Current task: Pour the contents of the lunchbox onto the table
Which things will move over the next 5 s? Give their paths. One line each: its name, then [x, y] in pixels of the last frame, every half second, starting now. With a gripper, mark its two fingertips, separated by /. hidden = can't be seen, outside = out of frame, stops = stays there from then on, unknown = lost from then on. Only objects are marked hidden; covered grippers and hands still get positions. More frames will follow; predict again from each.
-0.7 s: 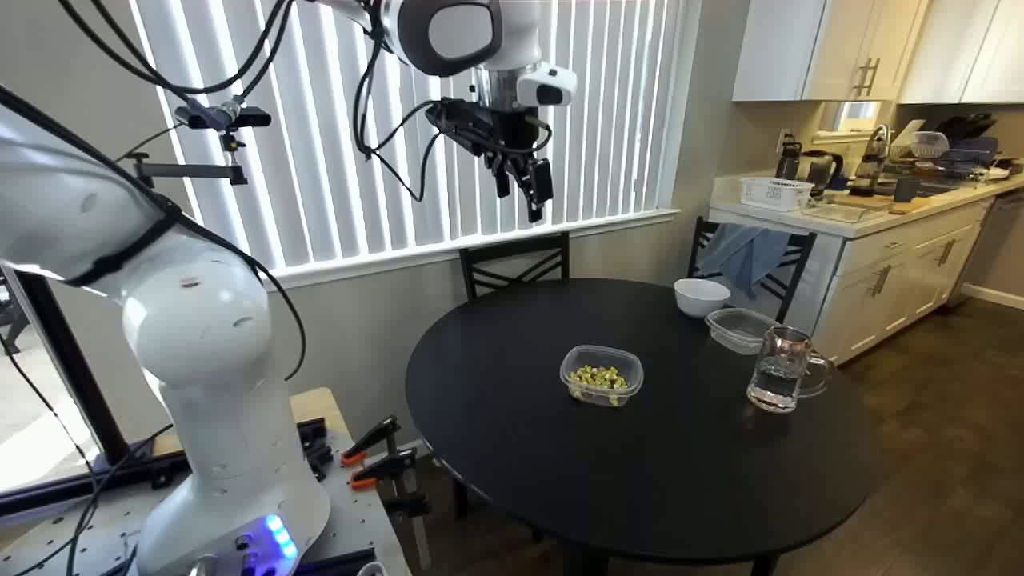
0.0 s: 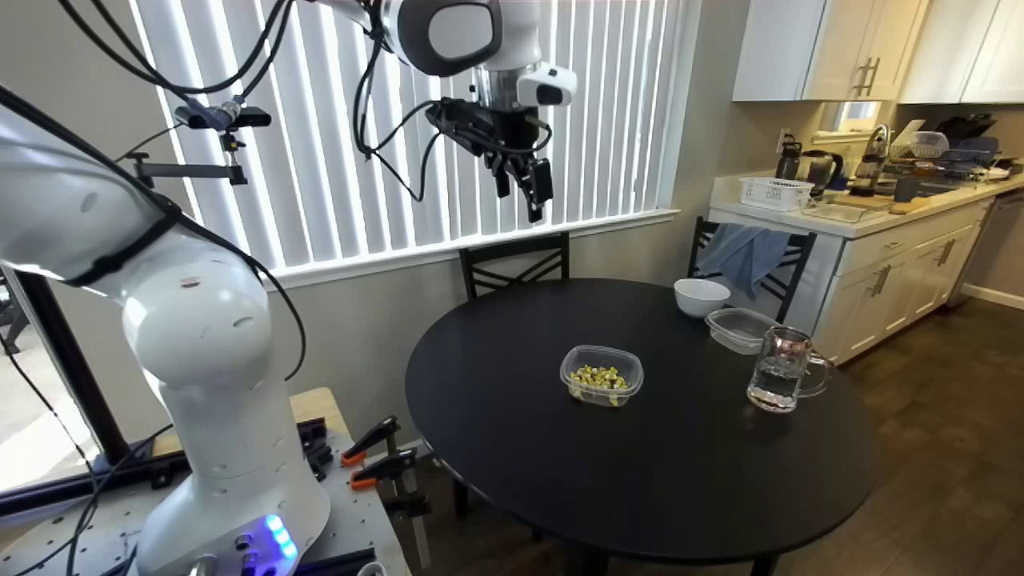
gripper: [534, 220]/[506, 198] [573, 253]/[546, 230] [608, 300]/[589, 275] [578, 298]/[557, 279] [563, 332]/[534, 318] [584, 390]/[544, 386] [627, 357]/[588, 368] [606, 360]/[570, 369] [609, 357]/[573, 366] [597, 348]/[562, 356] [581, 383]/[547, 389]

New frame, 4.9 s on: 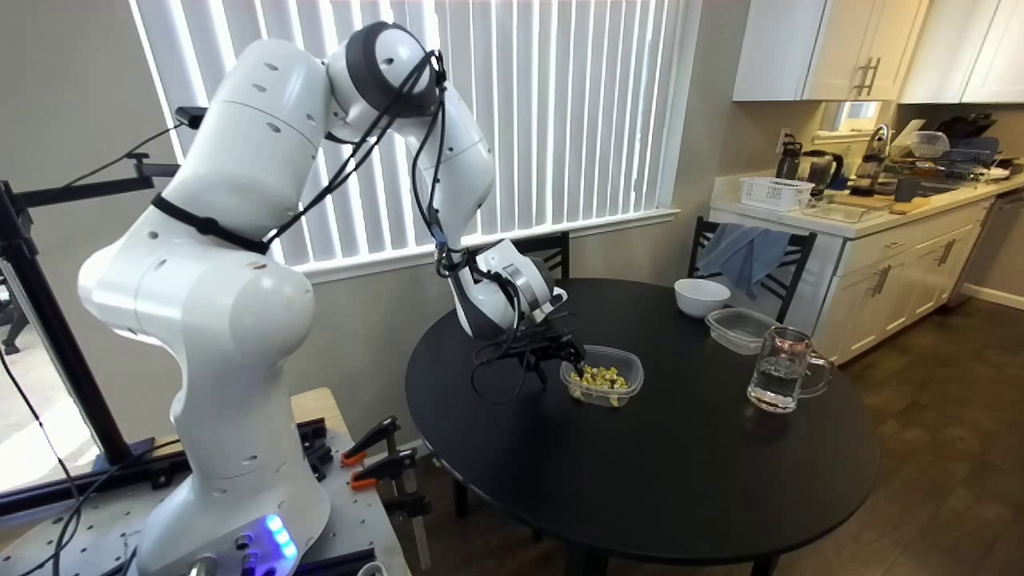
clear plastic lunchbox: [602, 374] [611, 372] [621, 370] [626, 353] [633, 328] [625, 296] [623, 253] [612, 225] [590, 216] [582, 196] [577, 177]
yellow wrapped candies: [600, 381] [610, 378] [621, 376] [625, 360] [631, 337] [623, 309] [621, 271] [617, 279] [602, 327] [594, 337] [594, 340]
gripper: [581, 375]/[547, 381] [592, 392]/[571, 396] [591, 380]/[588, 381] [595, 372]/[592, 372] [603, 331]/[600, 331] [594, 304]/[592, 303] [590, 238]/[587, 237] [597, 216]/[595, 215] [554, 211]/[552, 210] [562, 200]/[560, 199] [547, 154]/[545, 152]

